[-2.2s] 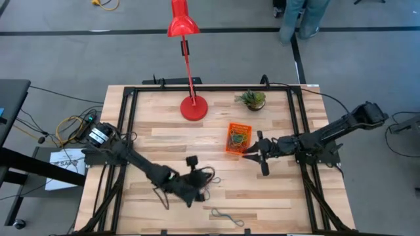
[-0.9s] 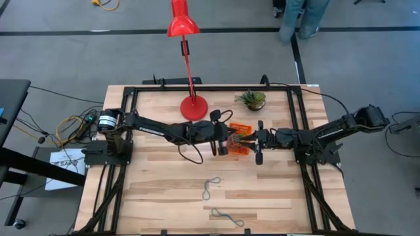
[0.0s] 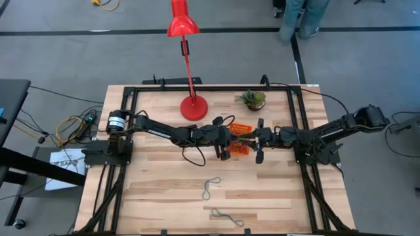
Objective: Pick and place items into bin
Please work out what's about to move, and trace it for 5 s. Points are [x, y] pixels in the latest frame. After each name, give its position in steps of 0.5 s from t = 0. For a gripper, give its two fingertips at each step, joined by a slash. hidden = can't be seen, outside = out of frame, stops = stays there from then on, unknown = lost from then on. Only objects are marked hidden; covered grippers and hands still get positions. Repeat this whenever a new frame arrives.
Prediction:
blue-gray rubber band: [210, 187] [210, 187] [210, 187] [210, 187] [210, 187] [209, 188] [216, 176] [224, 161] [232, 145] hidden hidden
robot's left gripper: [237, 137]/[238, 138] [238, 138]/[239, 143] [210, 126]/[212, 133] [181, 136]/[183, 142] [174, 152]/[176, 157] stops
robot's right gripper: [239, 140]/[239, 137] [238, 144]/[238, 140] [235, 160]/[235, 156] [213, 186]/[212, 182] [207, 186]/[207, 182] [207, 184]/[207, 181] [207, 182]/[207, 182] [220, 162]/[220, 161] [241, 138]/[241, 138] [238, 138]/[239, 137] [231, 153]/[232, 150]

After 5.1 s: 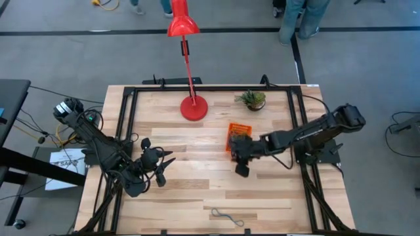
teal rubber band: [227, 217] [227, 217] [227, 217] [227, 217] [233, 199] [240, 159] [235, 140] hidden hidden [237, 140] [238, 140]
robot's right gripper: [231, 160]/[231, 157] [230, 202]/[229, 198] [225, 219]/[224, 215] [224, 216]/[224, 212] [227, 207]/[227, 207] [245, 147]/[245, 147] [244, 134]/[244, 134] [240, 139]/[240, 139] [236, 138]/[238, 136] [242, 140]/[243, 137] [250, 144]/[250, 141]

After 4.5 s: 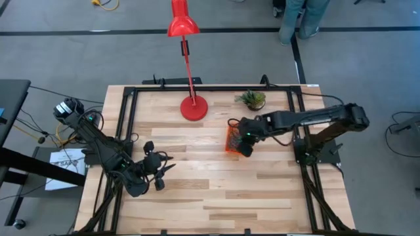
robot's left gripper: [174, 158]/[176, 164] [172, 160]/[173, 165] [154, 142]/[154, 147] [156, 156]/[154, 162] [149, 150]/[146, 156] [154, 165]/[151, 170] [149, 176]/[145, 181] stops
robot's right gripper: [242, 140]/[243, 137] [250, 144]/[250, 141] [264, 147]/[264, 144] [278, 157]/[276, 154] [276, 159]/[274, 156] [269, 156]/[268, 153] stops

